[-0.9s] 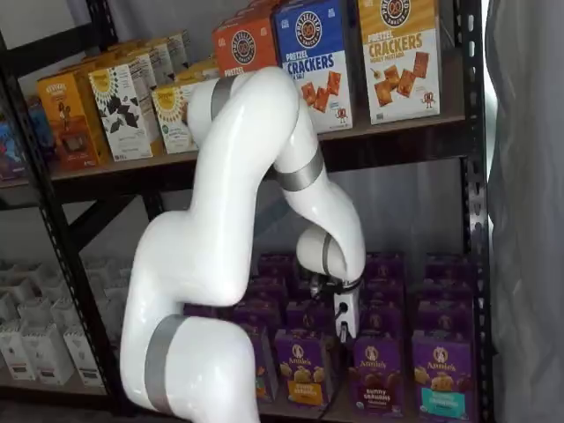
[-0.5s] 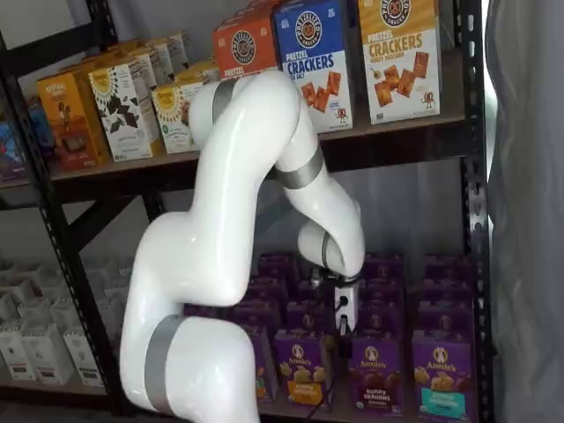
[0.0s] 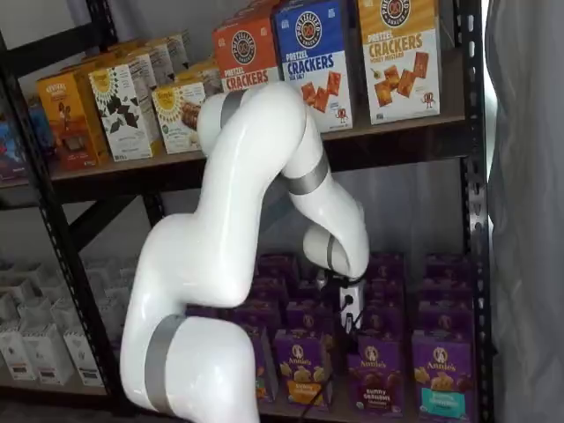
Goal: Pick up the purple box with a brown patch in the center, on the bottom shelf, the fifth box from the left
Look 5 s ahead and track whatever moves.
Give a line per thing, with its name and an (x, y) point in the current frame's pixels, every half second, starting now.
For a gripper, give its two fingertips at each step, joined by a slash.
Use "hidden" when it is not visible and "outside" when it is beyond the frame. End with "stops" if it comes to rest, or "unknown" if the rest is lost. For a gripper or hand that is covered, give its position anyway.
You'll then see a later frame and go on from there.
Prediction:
purple chocolate Bunny Grahams box: (376, 375) (376, 375) (376, 375) (376, 375) (376, 375) (376, 375) (375, 375) (374, 376) (372, 377) (370, 379) (364, 385)
gripper: (352, 350)/(356, 320) (360, 352)/(363, 324) (360, 359)/(363, 331) (361, 362)/(364, 334) (362, 360)/(364, 340) (361, 360)/(363, 340) (361, 359)/(363, 343) (361, 357)/(363, 344) (361, 356)/(362, 347) (356, 358)/(357, 348) (350, 361)/(352, 351)

